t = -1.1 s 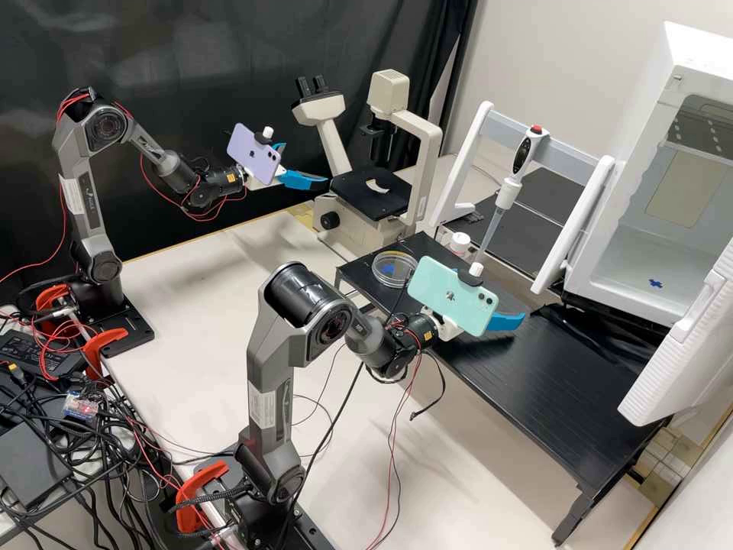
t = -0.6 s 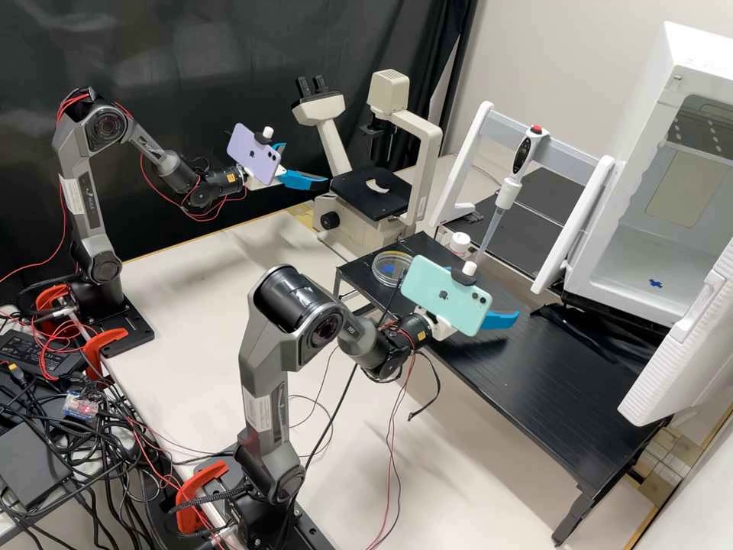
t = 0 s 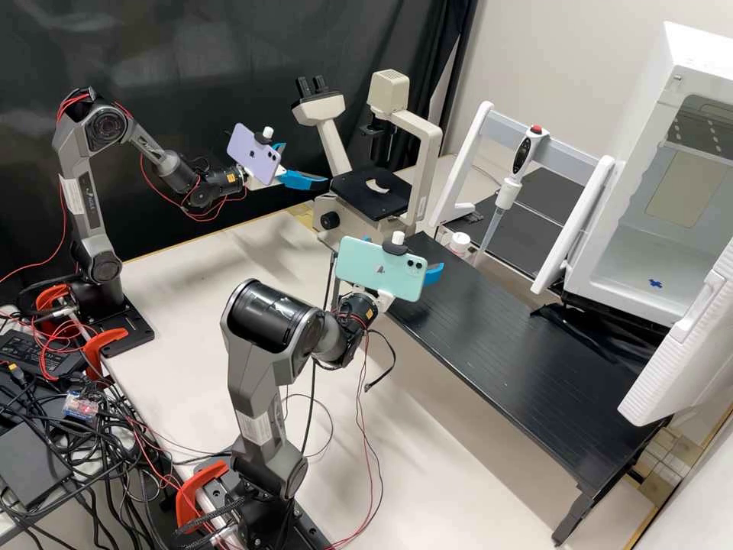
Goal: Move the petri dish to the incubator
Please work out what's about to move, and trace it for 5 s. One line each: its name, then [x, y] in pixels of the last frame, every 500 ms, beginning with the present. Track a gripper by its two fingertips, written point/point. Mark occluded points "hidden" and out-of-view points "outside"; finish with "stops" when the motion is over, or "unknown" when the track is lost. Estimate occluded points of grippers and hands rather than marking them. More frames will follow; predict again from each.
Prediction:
clear petri dish: hidden [394, 268] [394, 268] [394, 268] [394, 268] [458, 287] [522, 306] [605, 307] [655, 292] [662, 284] [661, 283]
robot's right gripper: [440, 272]/[367, 244] [433, 288]/[362, 262] [422, 280]/[381, 265] [418, 278]/[377, 264] [418, 279]/[376, 264] [433, 285]/[392, 269] [535, 320]/[494, 291] [630, 321]/[586, 288] [689, 307]/[645, 273] [698, 292]/[653, 261] [688, 292]/[643, 264]

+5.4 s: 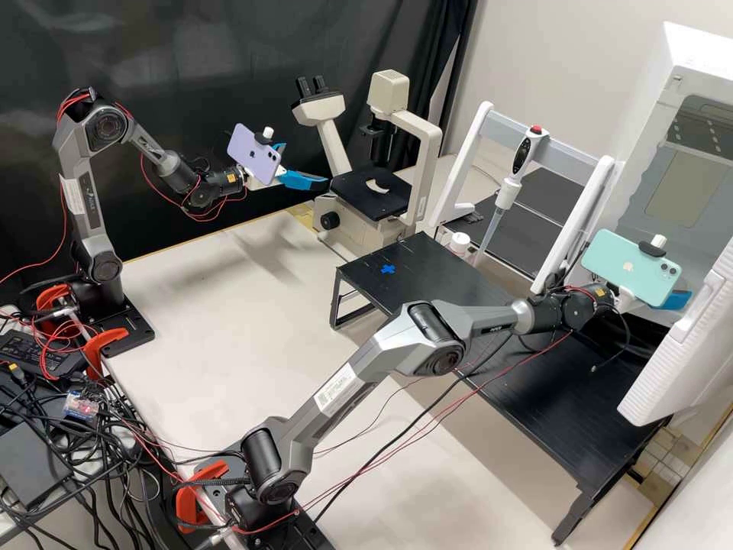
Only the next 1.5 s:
robot's right gripper: [701, 308]/[624, 260] [694, 314]/[619, 263] [685, 318]/[608, 264] [604, 307]/[530, 247]

